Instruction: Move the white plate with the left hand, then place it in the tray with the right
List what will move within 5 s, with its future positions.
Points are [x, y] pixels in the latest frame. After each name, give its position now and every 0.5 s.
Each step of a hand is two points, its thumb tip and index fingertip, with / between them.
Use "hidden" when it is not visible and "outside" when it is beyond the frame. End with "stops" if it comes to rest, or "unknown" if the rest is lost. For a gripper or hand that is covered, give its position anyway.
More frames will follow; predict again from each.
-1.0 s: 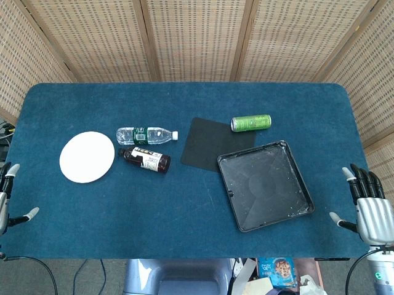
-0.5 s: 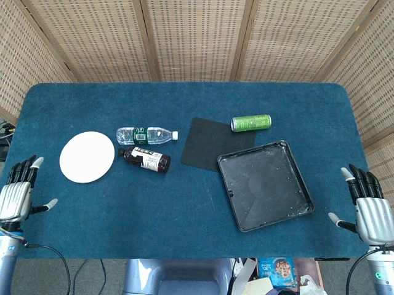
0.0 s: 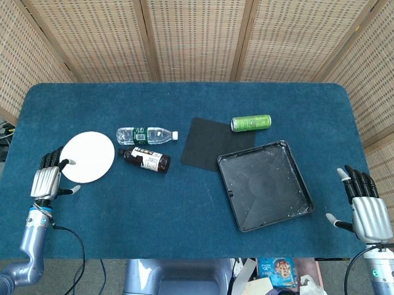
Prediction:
white plate: [87, 157] [87, 157] [87, 155] [86, 150] [86, 144] [97, 139] [139, 159] [168, 192] [180, 206] stops
left robot hand: [79, 186]/[75, 163] [83, 186]/[78, 167] [85, 181]/[81, 165] [83, 174]/[81, 164] [79, 164]/[79, 161] [84, 157]/[84, 153] [118, 178]/[120, 174] [147, 204]/[152, 199] [156, 216]/[174, 203] [132, 204]/[153, 177] [81, 190]/[78, 148]
right robot hand: [327, 214]/[338, 169] [324, 216]/[334, 170] [325, 215]/[335, 170] [325, 215]/[336, 170] [324, 215]/[336, 170] [325, 215]/[336, 169] [327, 213]/[339, 168] [332, 212]/[346, 167] [333, 212]/[347, 167] [323, 215]/[330, 171] [282, 229]/[269, 190]

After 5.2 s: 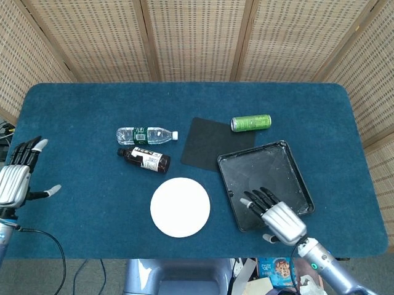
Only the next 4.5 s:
white plate: [180, 207] [180, 207] [180, 207] [179, 206] [175, 202] [176, 201] [191, 200] [231, 182] [258, 168] [263, 173]
left robot hand: [60, 186]/[47, 140] [45, 186]/[25, 140] [49, 186]/[31, 140] [49, 186]/[31, 140] [49, 186]/[32, 140] [51, 186]/[33, 140] [54, 188]/[37, 142] [57, 191]/[42, 144] [59, 192]/[46, 145] [60, 192]/[47, 146]
right robot hand: [263, 235]/[241, 200] [222, 243]/[198, 225] [207, 237]/[186, 225] [197, 229]/[180, 223] [190, 222]/[178, 217] [189, 218]/[181, 214] [199, 211]/[194, 206] [238, 185]/[235, 179] [269, 165]/[266, 160] [284, 180]/[275, 160]

